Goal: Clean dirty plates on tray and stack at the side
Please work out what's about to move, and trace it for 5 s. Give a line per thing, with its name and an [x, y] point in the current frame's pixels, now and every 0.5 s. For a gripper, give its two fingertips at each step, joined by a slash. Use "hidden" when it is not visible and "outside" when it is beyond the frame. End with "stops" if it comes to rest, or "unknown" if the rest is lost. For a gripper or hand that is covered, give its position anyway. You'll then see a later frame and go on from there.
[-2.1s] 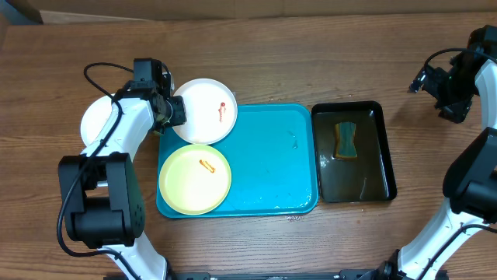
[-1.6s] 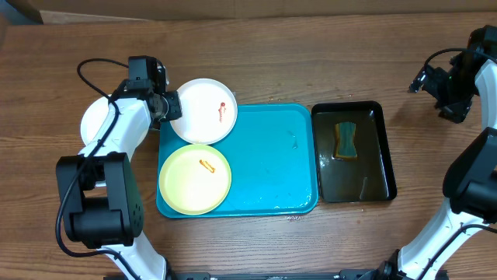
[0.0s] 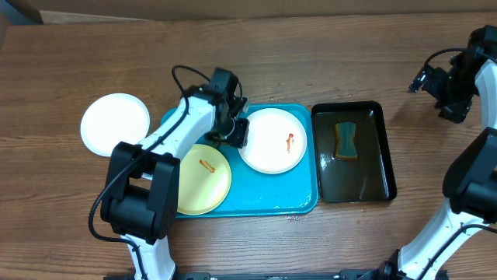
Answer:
robot's left gripper: [235, 142]/[245, 143] [235, 130]/[246, 130] [235, 136]/[244, 136] [239, 140]/[243, 140] [236, 142]/[236, 142] [231, 145]/[231, 145] stops
robot's right gripper: [408, 93]/[438, 114] [408, 92]/[438, 114] [408, 92]/[438, 114] [408, 92]/[438, 114] [408, 92]/[438, 114] [409, 89]/[439, 111] [389, 109]/[406, 121] [347, 129]/[369, 133] [337, 151]/[358, 153] [338, 158]/[357, 159] [334, 156]/[361, 159]

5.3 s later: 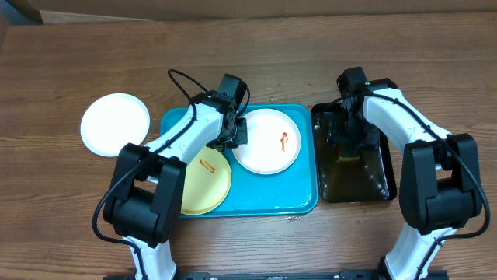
green and yellow sponge: [349, 145] [348, 144] [348, 144] [348, 143] [347, 144] [346, 143] [348, 142] [349, 142] [350, 143] [350, 142] [315, 117]
robot's right gripper: [335, 144]/[362, 147] [346, 143]/[351, 143] [337, 132]/[357, 134] [341, 138]/[361, 139] [340, 141]/[353, 142] [346, 143]/[346, 143] [348, 137]/[348, 137] [351, 137]/[351, 137] [354, 140]/[354, 140] [353, 139]/[353, 139] [313, 111]/[313, 111]

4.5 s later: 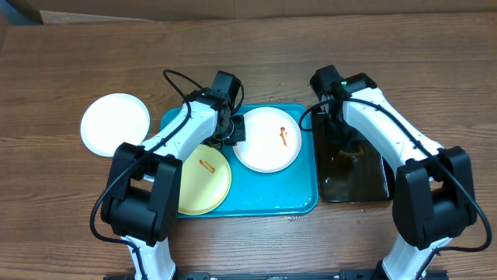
green and yellow sponge: [350, 142] [315, 117] [301, 124] [291, 132] [289, 136] [272, 146] [309, 143] [351, 139] stops
robot's right gripper: [353, 139]/[353, 139] [313, 111]/[313, 111] [293, 113]/[293, 113] [293, 127]/[293, 127] [286, 133]/[287, 133] [266, 144]/[266, 144] [286, 127]/[286, 127] [351, 138]/[351, 138] [349, 137]/[361, 138] [370, 108]/[398, 116] [409, 102]/[443, 120]

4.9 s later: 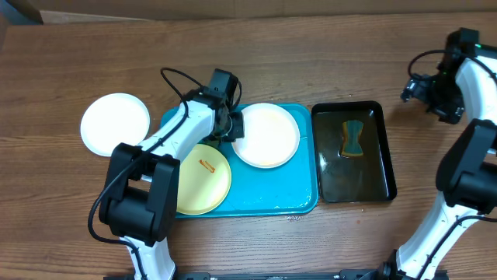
white plate with red smear: [265, 135] [256, 113] [296, 93] [350, 109] [356, 102] [367, 145] [280, 90] [155, 90] [105, 115] [108, 127] [113, 125]
robot's left gripper: [232, 136]/[232, 136] [223, 111]/[223, 111] [260, 87]/[260, 87] [323, 101]/[323, 101] [339, 90]/[339, 90] [340, 117]/[341, 117] [244, 86]/[244, 86] [113, 106]/[113, 106] [67, 133]/[67, 133] [83, 134]/[98, 119] [142, 141]/[153, 135]

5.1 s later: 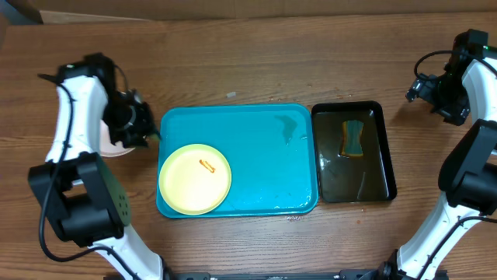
yellow plate: [195, 179] [195, 179] [195, 179] [195, 179] [195, 179] [195, 179] [195, 179] [203, 170] [213, 160] [227, 167] [235, 166]
robot's left gripper: [151, 146]/[163, 140] [169, 169]/[186, 164] [157, 189]/[172, 182] [173, 192]/[182, 186] [169, 198]/[178, 192] [169, 209]/[176, 204] [168, 212]/[176, 207] [175, 206]/[178, 203] [191, 186]/[195, 184] [196, 185]/[198, 184] [201, 177]/[206, 176]

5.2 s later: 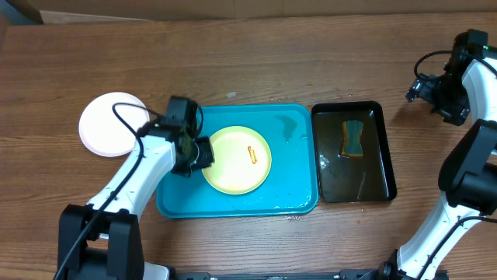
green and yellow sponge: [352, 138] [352, 138] [352, 138] [352, 138] [352, 138] [352, 139] [352, 140] [352, 142] [353, 145] [354, 147] [354, 150]
robot's right gripper: [410, 102]/[444, 120] [410, 102]/[444, 120] [410, 102]/[444, 120] [410, 100]/[443, 118] [385, 110]/[400, 122] [354, 126]/[375, 130] [346, 144]/[355, 145] [340, 149]/[364, 153] [351, 154]/[353, 155] [341, 145]/[365, 148] [350, 149]/[353, 149]

